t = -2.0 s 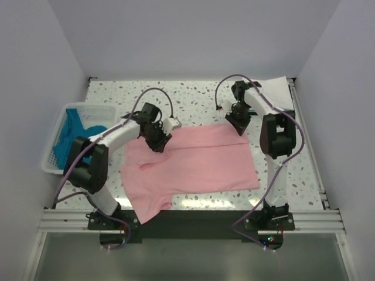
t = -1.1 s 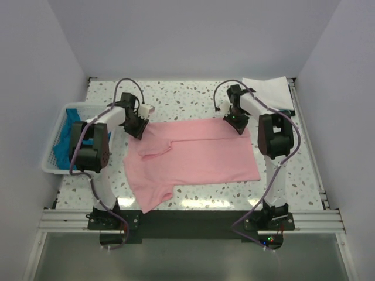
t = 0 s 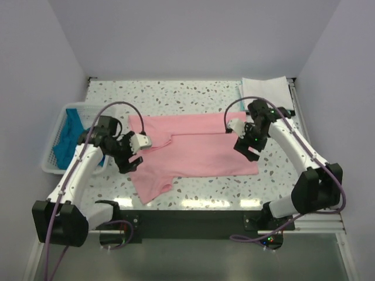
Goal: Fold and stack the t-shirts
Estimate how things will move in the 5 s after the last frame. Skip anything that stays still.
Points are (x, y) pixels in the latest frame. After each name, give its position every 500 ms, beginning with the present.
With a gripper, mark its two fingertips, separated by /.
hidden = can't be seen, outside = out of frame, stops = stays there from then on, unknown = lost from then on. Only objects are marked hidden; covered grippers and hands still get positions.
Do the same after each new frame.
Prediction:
pink t-shirt: (188, 150) (188, 150) (188, 150) (188, 150) (187, 149) (185, 149) (187, 147) (188, 141) stops
robot's left gripper: (132, 153)/(136, 170) (133, 174)/(135, 188) (133, 173)/(136, 187) (140, 179)/(141, 190) (145, 187)/(144, 199) (142, 190)/(142, 190) (140, 170)/(140, 170) (139, 146)/(139, 146) (141, 136)/(141, 136) stops
robot's right gripper: (250, 160)/(256, 145) (255, 172)/(257, 165) (253, 176)/(254, 169) (253, 173)/(253, 172) (249, 168)/(249, 168) (249, 170)/(249, 169) (253, 168)/(253, 168) (249, 153)/(249, 153) (247, 147)/(247, 147) (245, 143)/(245, 143) (245, 142)/(245, 142)

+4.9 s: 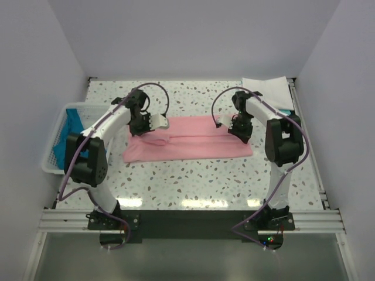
pink t-shirt: (189, 138) (189, 138) (189, 138) (189, 138) (189, 138) (189, 138) (189, 138) (189, 138) (190, 142) (190, 143) (200, 132)
robot's left gripper: (140, 135)/(140, 135) (142, 134)/(142, 134) (129, 118)/(132, 123) (143, 140)/(148, 144) (145, 138)/(151, 142) (153, 120)/(160, 126) (152, 122)/(157, 126) (161, 137)/(164, 140) (151, 132)/(156, 136) (140, 150)/(144, 154) (148, 116)/(152, 121)
robot's right gripper: (245, 143)/(245, 143) (245, 142)/(245, 142) (245, 143)/(248, 135) (244, 138)/(244, 137) (245, 149)/(245, 149) (245, 149)/(246, 149) (243, 140)/(243, 140) (241, 140)/(241, 140) (243, 157)/(243, 157) (236, 136)/(236, 136) (237, 140)/(237, 140)

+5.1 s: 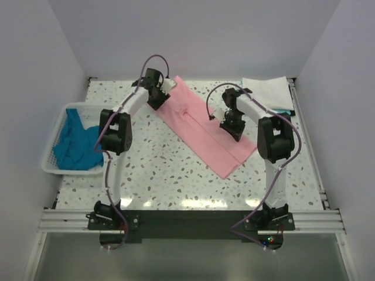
pink t-shirt: (204, 128) (204, 133) (189, 151) (188, 152) (191, 149) (191, 137) (191, 132) stops
robot's left gripper: (152, 102)/(158, 108) (150, 92)/(159, 99) (145, 123)/(153, 128) (157, 128)/(163, 131) (169, 135)/(171, 136) (173, 122)/(175, 123) (172, 119)/(174, 119) (158, 90)/(171, 100) (157, 117)/(164, 139) (167, 171)/(165, 187) (171, 176)/(170, 184)
robot's right gripper: (237, 141)/(238, 141) (238, 159)/(238, 159) (199, 194)/(199, 193) (201, 138)/(202, 137) (207, 134)/(207, 134) (207, 121)/(207, 121) (205, 117)/(206, 116) (201, 110)/(213, 97) (208, 142)/(208, 122) (216, 182)/(212, 173) (216, 182)/(213, 174)

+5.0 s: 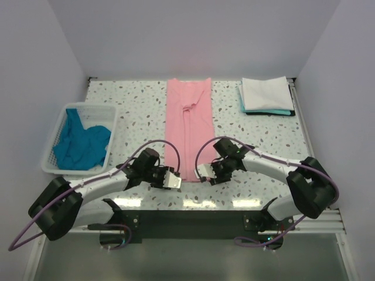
pink t-shirt: (190, 131) (190, 132) (190, 133) (190, 133) (190, 128) (190, 125) (189, 124) stops
robot's left gripper: (171, 176)/(170, 184) (171, 179)/(171, 180) (171, 185)/(171, 185) (171, 165)/(171, 165) (172, 133)/(172, 133) (174, 120)/(174, 120) (172, 121)/(172, 121) (173, 119)/(173, 119) (154, 111)/(160, 116) (158, 139)/(165, 139) (164, 144)/(168, 144)
robot's right gripper: (216, 182)/(213, 174) (213, 177)/(213, 176) (216, 182)/(215, 182) (214, 167)/(214, 167) (212, 141)/(212, 141) (210, 129)/(210, 129) (207, 127)/(207, 127) (209, 127)/(209, 126) (213, 122)/(213, 114) (204, 140)/(205, 139) (205, 145)/(205, 144)

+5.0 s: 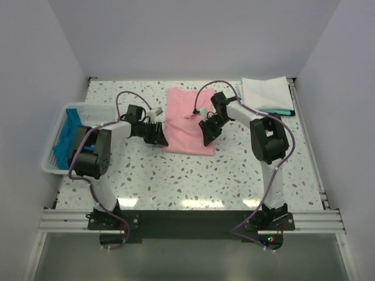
robot's left gripper: (164, 144)/(168, 144) (164, 149)/(165, 149) (165, 133)/(168, 133) (171, 128)/(173, 128) (170, 137)/(177, 139) (175, 149)/(181, 147) (172, 149)/(177, 147) (165, 123)/(173, 130) (171, 146)/(172, 151) (174, 152)/(173, 156) (174, 150)/(174, 151)
robot's right gripper: (205, 145)/(205, 144) (206, 146)/(206, 146) (203, 135)/(204, 134) (198, 129)/(199, 129) (192, 132)/(200, 132) (188, 146)/(195, 153) (196, 146)/(201, 152) (205, 142)/(211, 139) (210, 156)/(211, 148) (212, 154)/(212, 149) (213, 151)/(213, 151)

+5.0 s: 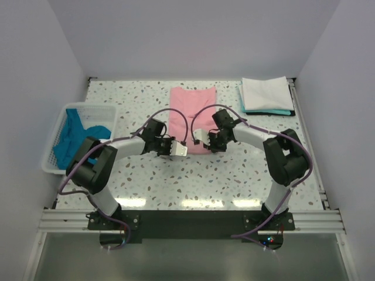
pink t-shirt: (193, 121) (193, 115) (196, 133) (197, 152) (195, 153) (192, 173) (196, 179) (196, 179) (196, 179) (196, 178) (197, 176)
robot's left gripper: (174, 150)/(174, 151) (174, 138)/(174, 138) (172, 156)/(172, 156) (175, 140)/(175, 140) (176, 139)/(176, 139) (166, 166)/(166, 167) (179, 152)/(178, 161) (192, 160)/(192, 167) (195, 168)/(195, 169) (199, 164)/(199, 164) (200, 155)/(200, 155)
robot's right gripper: (213, 151)/(213, 151) (212, 138)/(212, 138) (220, 153)/(220, 152) (221, 149)/(221, 148) (217, 143)/(217, 143) (214, 169)/(214, 168) (209, 149)/(209, 148) (200, 157)/(200, 157) (200, 158)/(200, 158) stops

